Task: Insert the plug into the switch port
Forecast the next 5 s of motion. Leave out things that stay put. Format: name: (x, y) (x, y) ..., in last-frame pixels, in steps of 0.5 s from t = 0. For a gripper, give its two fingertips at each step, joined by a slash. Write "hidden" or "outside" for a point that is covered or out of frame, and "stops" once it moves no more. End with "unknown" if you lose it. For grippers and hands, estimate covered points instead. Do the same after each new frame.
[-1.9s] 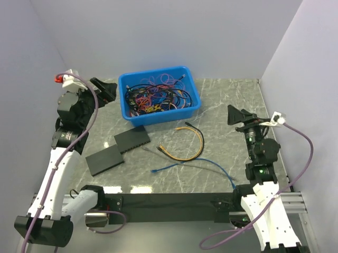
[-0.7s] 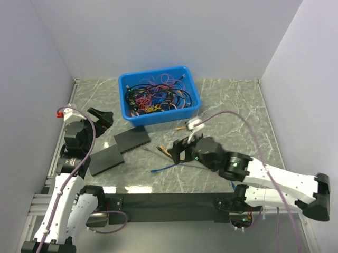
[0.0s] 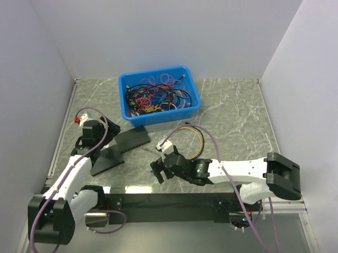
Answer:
blue ethernet cable: (199, 162) (199, 162) (199, 162) (199, 162) (199, 162) (198, 163) (196, 165) (195, 167) (191, 166) (185, 161) (194, 159)
grey ethernet cable: (188, 165) (188, 165) (188, 165) (186, 166) (186, 166) (186, 166) (185, 166) (184, 166) (180, 165) (173, 160) (195, 158)
robot's left gripper: (106, 138)/(118, 127) (110, 138)/(120, 126) (114, 130)/(123, 119) (118, 139)/(127, 129) (109, 136)/(120, 126) (108, 140)/(119, 130) (108, 140)/(119, 131) (108, 139)/(119, 129) stops
robot's right gripper: (154, 173)/(167, 162) (153, 172)/(167, 162) (154, 171)/(168, 161) (156, 172)/(170, 162) (149, 178)/(160, 165) (152, 174)/(160, 164) (152, 172)/(154, 169) (151, 172)/(151, 172) (148, 162)/(148, 162) (174, 117)/(174, 117) (241, 95)/(241, 95)

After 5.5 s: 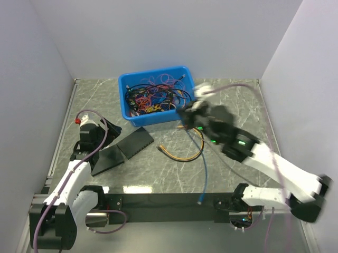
blue ethernet cable: (203, 158) (196, 168) (190, 177) (185, 182) (181, 186) (178, 188) (178, 188) (178, 188) (179, 187) stops
grey ethernet cable: (219, 157) (217, 155) (215, 153) stops
robot's left gripper: (109, 137)/(120, 128) (111, 137)/(121, 127) (114, 139)/(124, 129) (120, 137)/(130, 129) (123, 137)/(133, 129) (123, 138)/(133, 130) (123, 138)/(133, 129) (123, 138)/(133, 130) (123, 138)/(133, 129) (125, 137)/(131, 131) (127, 134)/(132, 131)
robot's right gripper: (178, 109)/(178, 109) (160, 142)/(160, 142) (152, 157)/(152, 157) (143, 160)/(143, 160) (143, 162)/(143, 162) (143, 160)/(143, 160) (142, 160)/(142, 160) (144, 157)/(144, 157) stops

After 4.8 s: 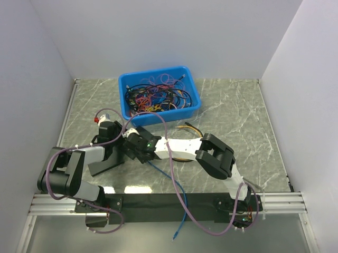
blue ethernet cable: (179, 186) (181, 185) (183, 186) (185, 187) (185, 187) (186, 187) (188, 188) (189, 187) (190, 185) (191, 183) (188, 181)
black network switch: (136, 142) (136, 141) (138, 141) (141, 140) (141, 140) (142, 141) stops
robot's left gripper: (126, 136)/(131, 132) (128, 132)/(132, 129) (129, 132)/(133, 129) (132, 137)/(135, 135) (133, 137)/(136, 134) (133, 137)/(137, 134) (134, 136)/(139, 134) (136, 136)/(141, 134) (140, 134)/(145, 133) (140, 134)/(145, 133) (138, 133)/(142, 132)
robot's right gripper: (144, 156)/(144, 156) (144, 155)/(144, 155) (146, 153)/(146, 153) (152, 153)/(152, 153) (152, 153)/(152, 153) (151, 155)/(151, 155) (150, 156)/(150, 156) (151, 158)/(151, 158) (153, 156)/(153, 156) stops

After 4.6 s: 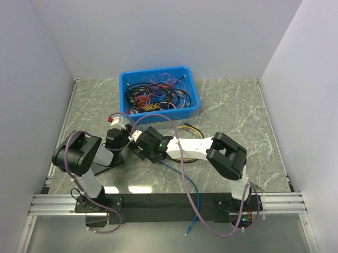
blue ethernet cable: (191, 183) (187, 180) (183, 177) (181, 177) stops
black network switch: (146, 143) (143, 141) (141, 139) stops
robot's left gripper: (139, 134)/(144, 133) (137, 133)/(142, 132) (139, 132)/(145, 130) (136, 132)/(145, 128) (134, 136)/(145, 131) (126, 138)/(138, 131) (124, 140)/(136, 134) (124, 143)/(136, 136) (118, 142)/(131, 135) (115, 144)/(128, 137) (115, 144)/(128, 137)
robot's right gripper: (152, 156)/(152, 156) (151, 155)/(151, 155) (143, 152)/(143, 152) (140, 150)/(141, 150) (140, 146)/(145, 140) (154, 140)/(161, 135) (168, 136)/(174, 134) (165, 150)/(168, 148) (163, 154)/(166, 152) (163, 151)/(166, 149) (163, 151)/(166, 149)

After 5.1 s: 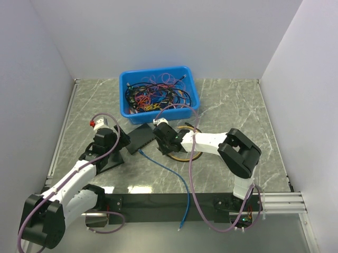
yellow ethernet cable: (187, 145) (189, 144) (190, 145) (191, 146) (192, 147) (194, 147) (194, 148) (191, 148) (187, 150) (184, 152) (184, 152)
robot's left gripper: (115, 144)/(128, 137) (114, 144)/(128, 137) (114, 143)/(128, 136) (114, 143)/(128, 136) (114, 143)/(128, 136) (114, 143)/(128, 136) (114, 142)/(127, 135) (117, 139)/(130, 133) (127, 135)/(138, 133) (143, 139)/(150, 140) (147, 139)/(153, 141)
robot's right gripper: (163, 150)/(166, 149) (166, 148)/(169, 147) (168, 148)/(174, 146) (168, 148)/(169, 148) (173, 145)/(173, 145) (176, 142)/(176, 142) (177, 138)/(177, 138) (171, 140)/(171, 140) (163, 147)/(163, 147) (161, 148)/(161, 148) (161, 149)/(161, 149)

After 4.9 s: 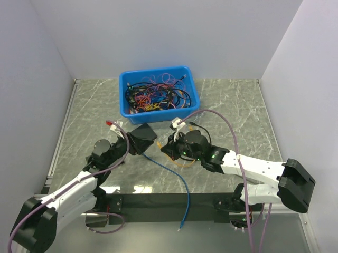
yellow ethernet cable: (184, 152) (184, 152) (184, 152) (184, 152) (184, 153) (183, 154) (181, 159) (180, 163) (181, 164) stops
grey ethernet cable: (214, 152) (214, 152) (214, 152) (214, 152) (214, 152) (214, 152) (216, 163) (218, 168) stops
robot's left gripper: (146, 139)/(153, 141) (151, 141)/(157, 143) (153, 139)/(157, 141) (155, 139)/(157, 140) (157, 140)/(157, 140) (157, 141)/(157, 141) (155, 146)/(155, 146) (156, 146)/(156, 146) (157, 145)/(157, 145) (157, 144)/(157, 144) (157, 142)/(157, 144)
robot's right gripper: (161, 149)/(161, 149) (161, 150)/(161, 150) (161, 150)/(161, 150) (160, 150)/(160, 150) (160, 151)/(160, 151) (160, 148)/(166, 143) (164, 147)/(166, 142) (159, 154)/(161, 149) (158, 154)/(159, 150) stops

